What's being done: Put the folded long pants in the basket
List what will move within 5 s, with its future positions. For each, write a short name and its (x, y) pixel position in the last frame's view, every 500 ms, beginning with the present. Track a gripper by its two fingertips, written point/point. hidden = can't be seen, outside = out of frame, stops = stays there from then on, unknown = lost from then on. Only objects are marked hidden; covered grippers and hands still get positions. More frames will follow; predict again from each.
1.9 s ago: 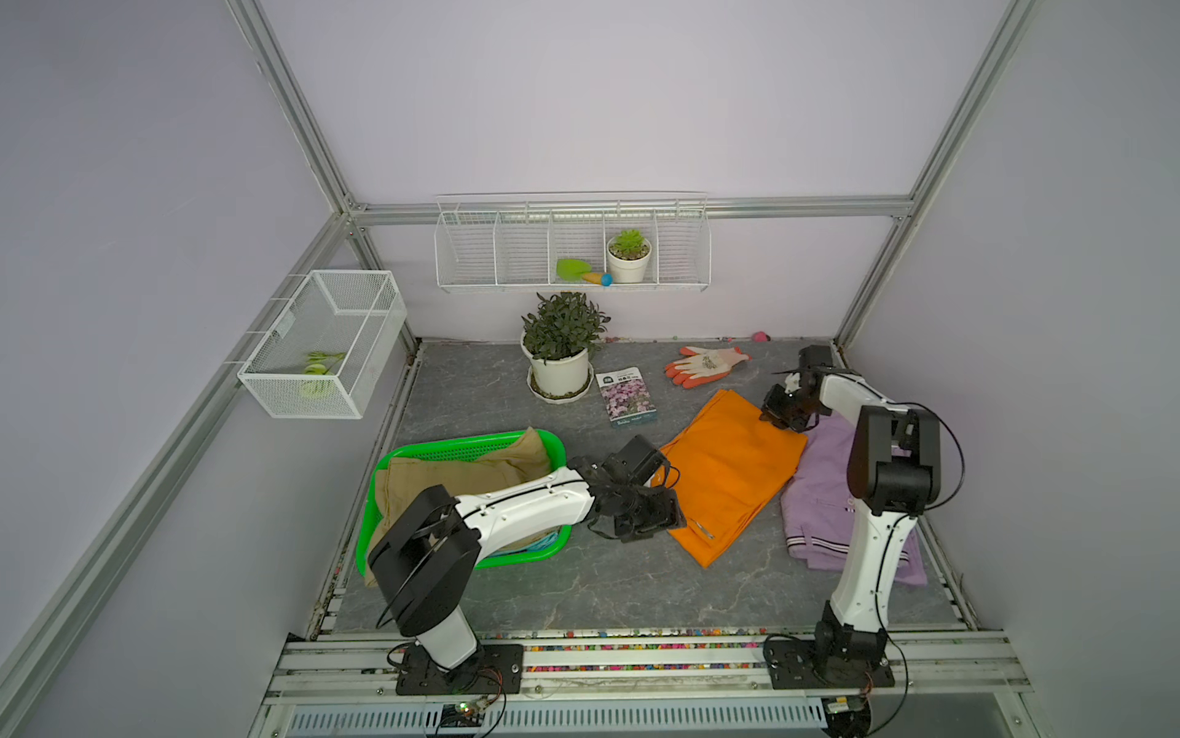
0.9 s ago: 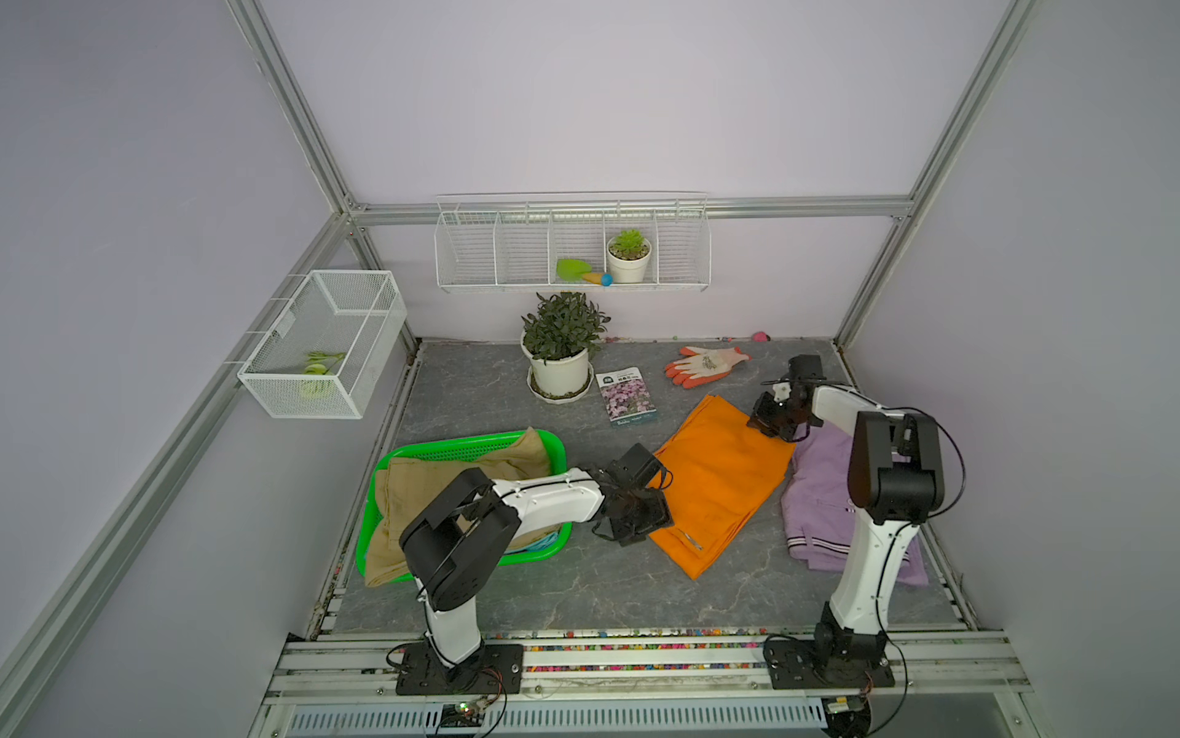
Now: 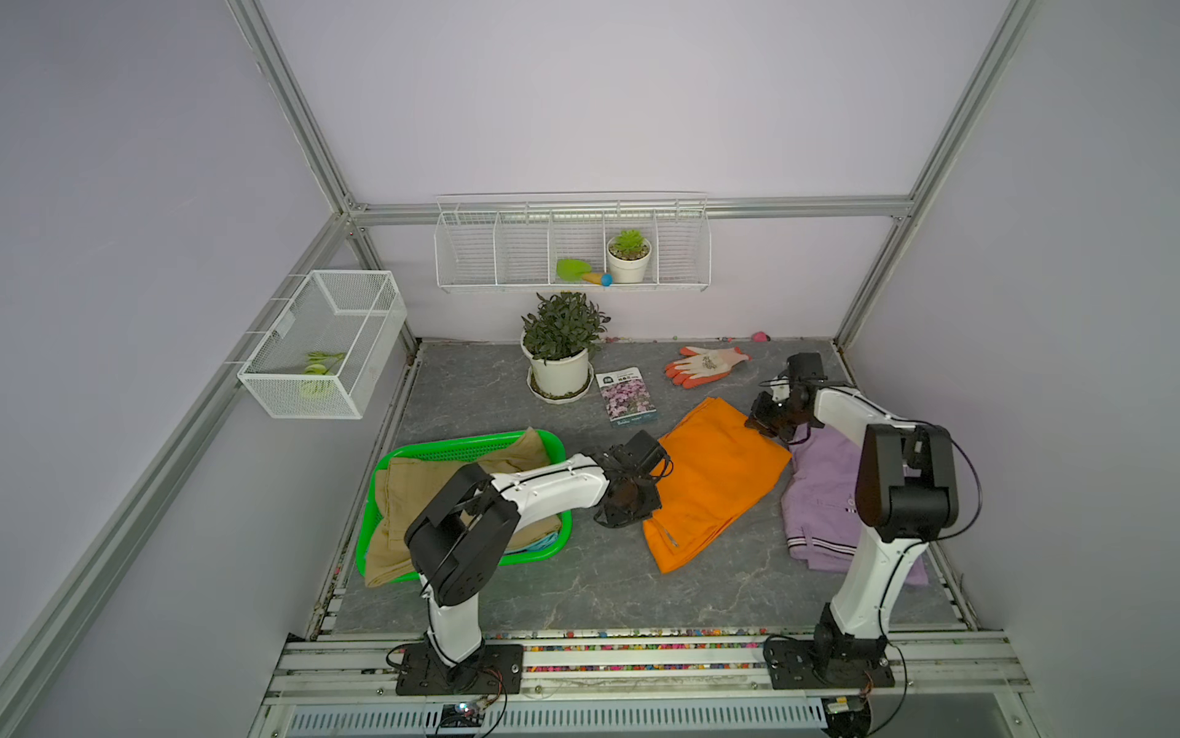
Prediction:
folded orange pants: (708, 482) (675, 456) (541, 473) (478, 487) (479, 494) (554, 489) (581, 482) (581, 493) stops
green plastic basket: (466, 504) (466, 504) (466, 504) (466, 504) (466, 504) (547, 501) (573, 500) stops
folded tan pants: (459, 504) (459, 504) (459, 504) (459, 504) hidden (570, 502) (570, 502) (570, 502) hidden hidden hidden
robot's left gripper: (645, 514)/(648, 513) (599, 463)/(603, 462) (445, 475)/(449, 473) (387, 483)/(392, 481) (403, 492)/(407, 490) (506, 492)/(510, 490) (509, 481)/(513, 478) (505, 501)/(508, 498) (498, 509)/(504, 505) (502, 488)/(514, 478) (528, 524)/(535, 518)
robot's right gripper: (746, 423)/(749, 425) (733, 419)/(736, 421) (612, 434)/(615, 436) (545, 460)/(548, 461) (549, 472)/(552, 473) (641, 458)/(644, 459) (646, 450)/(650, 450) (648, 457)/(651, 457) (644, 467)/(654, 467) (633, 418)/(651, 419) (629, 422)/(642, 423)

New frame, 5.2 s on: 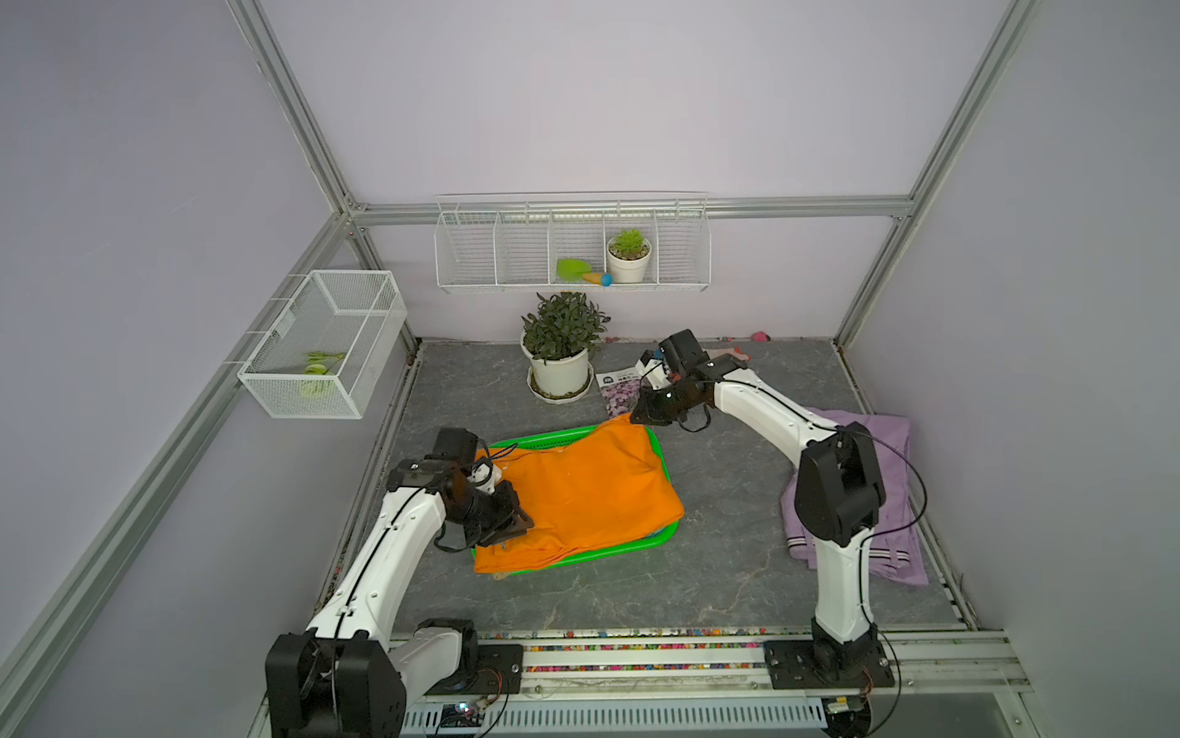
folded orange pants: (579, 496) (579, 496) (579, 494) (579, 498) (568, 500) (521, 503) (479, 506) stops
folded purple pants: (848, 491) (848, 491) (848, 491) (848, 491) (848, 491) (848, 491) (848, 491) (797, 498) (723, 508) stops
green plastic basket: (573, 498) (573, 498) (573, 498) (575, 500) (564, 500) (520, 503) (481, 506) stops
robot's left gripper: (525, 530)/(532, 524) (521, 533)/(530, 526) (520, 534)/(528, 527) (515, 534)/(525, 526) (509, 526)/(520, 518) (508, 510)/(520, 502) (523, 496)/(534, 487) (531, 490)/(542, 482) (554, 493)/(568, 483) (635, 526)/(660, 515) (633, 542)/(657, 528)
robot's right gripper: (631, 420)/(634, 420) (620, 409)/(640, 409) (650, 480)/(661, 479) (673, 497)/(700, 493) (641, 513)/(667, 515) (592, 497)/(621, 494) (808, 484)/(836, 507) (717, 493)/(741, 507) (691, 445)/(714, 456) (733, 450)/(759, 465) (731, 448)/(756, 463)

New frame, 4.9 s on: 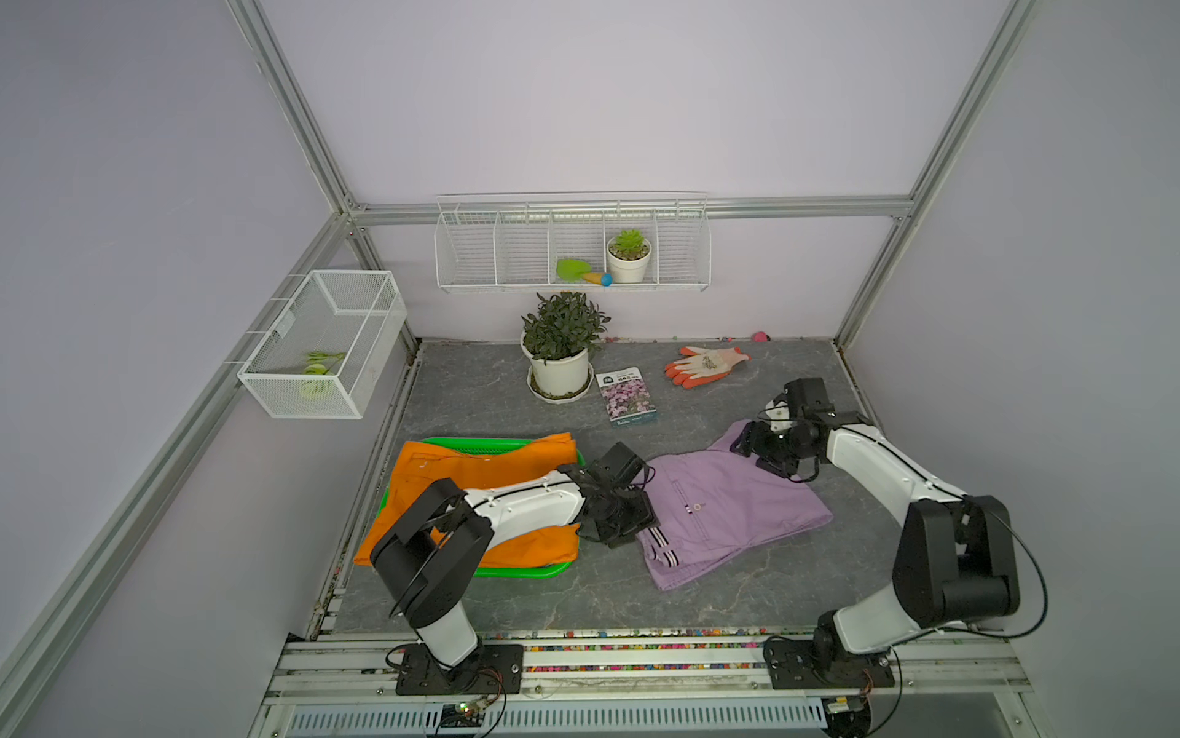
folded orange pants: (479, 506) (479, 506) (479, 506) (479, 506) (479, 506) (479, 506) (479, 506) (479, 506) (523, 507) (571, 509) (609, 511)
folded purple pants: (723, 507) (724, 506) (722, 501) (719, 495) (706, 485) (632, 456) (500, 473) (490, 493) (537, 492) (587, 491) (627, 493)
green plastic basket: (481, 506) (481, 506) (481, 506) (481, 506) (481, 506) (481, 506) (481, 506) (481, 506) (525, 507) (572, 509) (610, 511)
robot's left gripper: (635, 538)/(659, 524) (642, 534)/(659, 525) (635, 515)/(639, 513) (632, 510)/(636, 509) (637, 487)/(641, 486) (561, 440)/(565, 439) (408, 457)/(413, 455) (410, 473)/(415, 471) (492, 492)/(496, 490) (534, 477)/(537, 474) (539, 511)/(542, 508)
robot's right gripper: (731, 449)/(756, 463) (733, 438)/(759, 452) (766, 443)/(795, 460) (758, 466)/(777, 480) (776, 460)/(778, 462) (712, 439)/(714, 440) (580, 459)/(582, 460) (563, 499)/(566, 499) (629, 481)/(631, 482) (685, 458)/(687, 459) (700, 463)/(702, 464)

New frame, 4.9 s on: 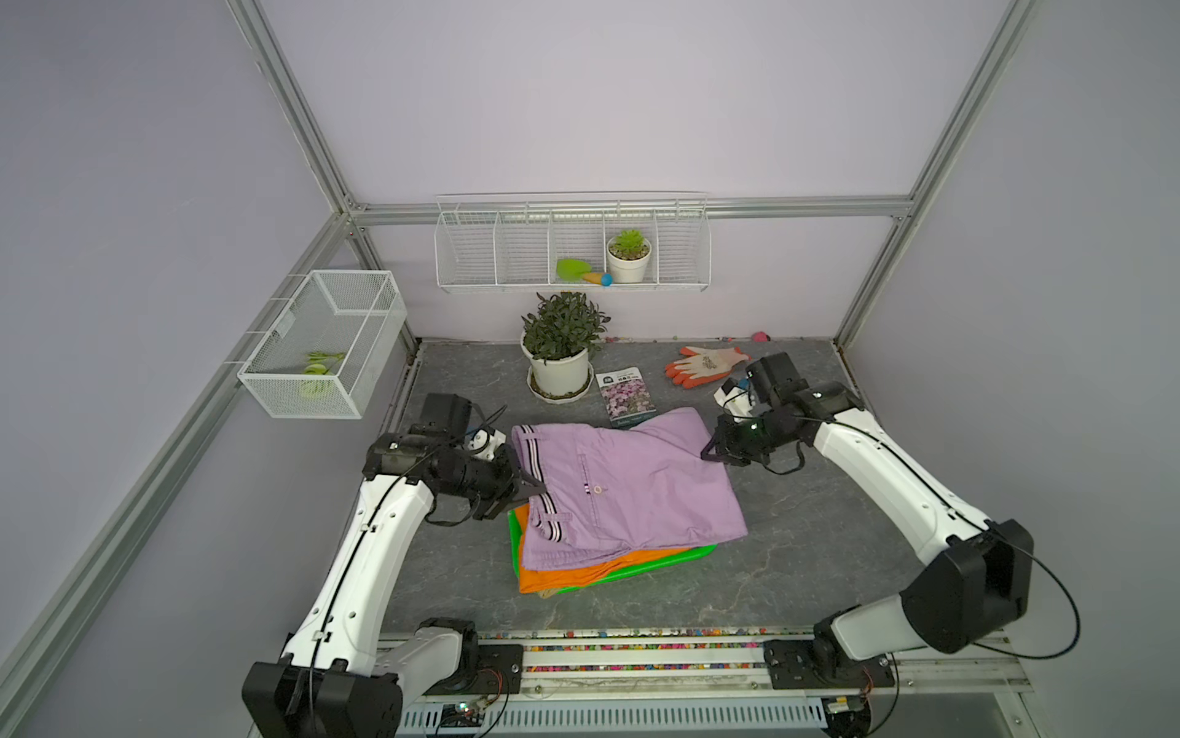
robot's left gripper: (541, 493)/(543, 490) (535, 533)/(537, 530) (525, 518)/(531, 511) (547, 512)/(549, 510) (560, 550)/(561, 549) (561, 506)/(565, 503) (567, 549)/(568, 548) (566, 544)/(567, 542) (570, 581)/(570, 581) (569, 553)/(570, 552) (584, 569)/(584, 569)
robot's right gripper: (703, 457)/(705, 458) (695, 474)/(697, 475) (680, 422)/(701, 429) (669, 426)/(684, 431) (667, 413)/(669, 414) (694, 405)/(712, 411) (692, 522)/(698, 523) (690, 507)/(700, 509) (694, 557)/(701, 558) (684, 509)/(693, 510) (662, 446)/(668, 450)

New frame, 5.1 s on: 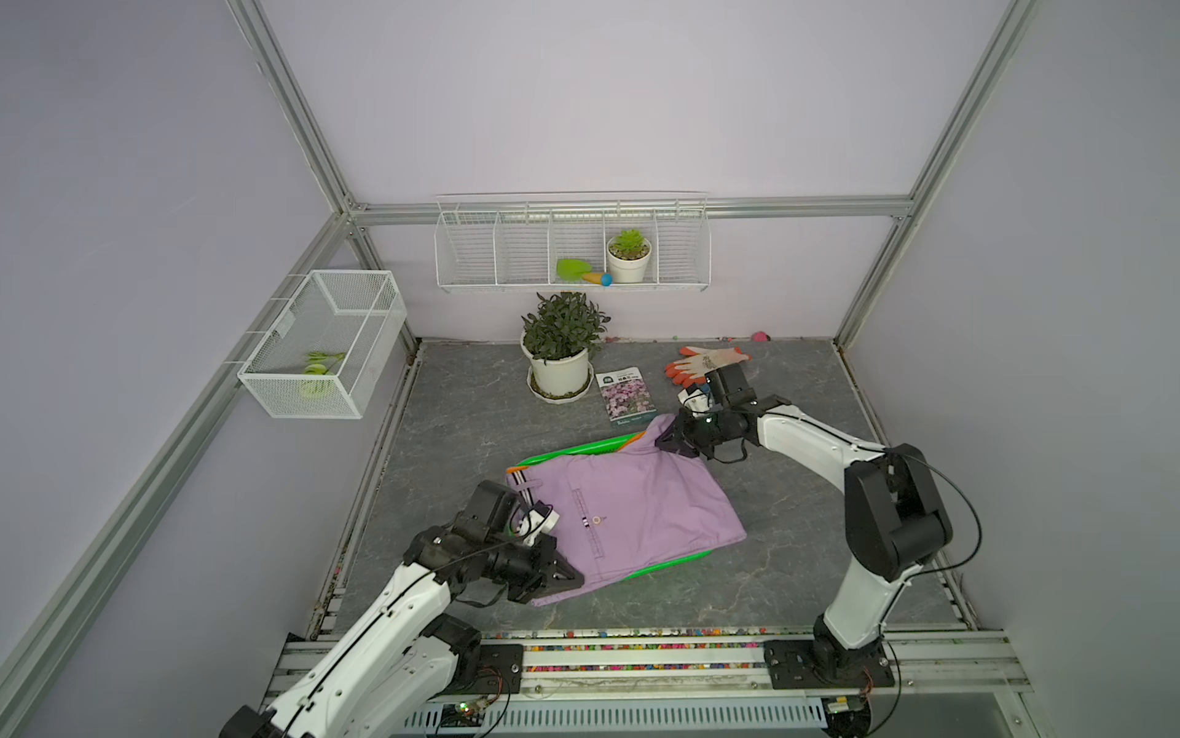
folded orange pants: (608, 513) (607, 511) (607, 511) (607, 511) (607, 511) (607, 511) (607, 511) (616, 503) (630, 473) stops
folded purple pants: (625, 511) (625, 511) (625, 511) (625, 511) (624, 510) (623, 509) (623, 509) (631, 502) (645, 471) stops
green plastic basket: (608, 511) (606, 510) (605, 509) (605, 509) (605, 509) (605, 509) (605, 509) (615, 503) (630, 473) stops
robot's left gripper: (580, 584)/(581, 583) (585, 564)/(586, 563) (556, 494)/(556, 494) (535, 513)/(535, 512) (567, 564)/(567, 563) (543, 547)/(554, 537) (500, 554)/(533, 516) (525, 537)/(543, 517) (538, 474)/(558, 458) (462, 441)/(505, 414) (434, 484)/(481, 468)
robot's right gripper: (656, 443)/(661, 447) (651, 426)/(657, 431) (632, 419)/(636, 423) (655, 408)/(659, 412) (677, 426)/(684, 432) (685, 448)/(711, 461) (670, 449)/(692, 463) (674, 452)/(693, 464) (699, 445)/(723, 460) (763, 414)/(799, 429) (800, 472)/(846, 489)

